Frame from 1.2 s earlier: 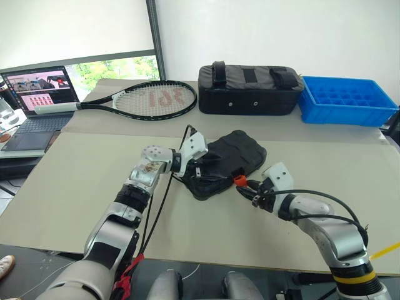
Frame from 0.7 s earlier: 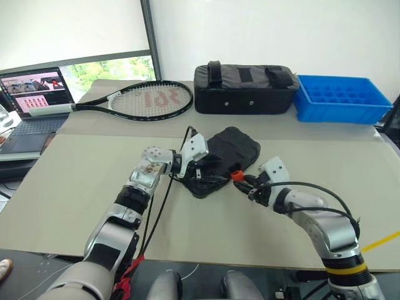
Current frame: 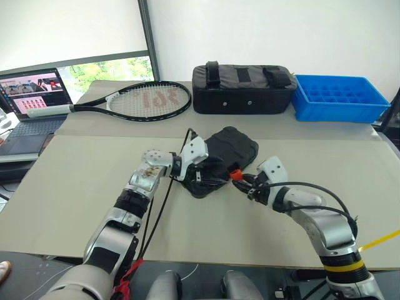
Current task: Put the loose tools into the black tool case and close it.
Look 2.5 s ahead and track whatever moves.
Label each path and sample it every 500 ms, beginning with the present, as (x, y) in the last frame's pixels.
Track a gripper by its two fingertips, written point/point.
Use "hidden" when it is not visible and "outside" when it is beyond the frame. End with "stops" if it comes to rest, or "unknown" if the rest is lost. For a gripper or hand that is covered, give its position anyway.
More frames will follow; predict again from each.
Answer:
right gripper: (232, 181)/(240, 176) (229, 176)/(238, 171) (233, 176)/(243, 169) (239, 176)/(250, 168) (235, 176)/(242, 170) (231, 174)/(237, 167)

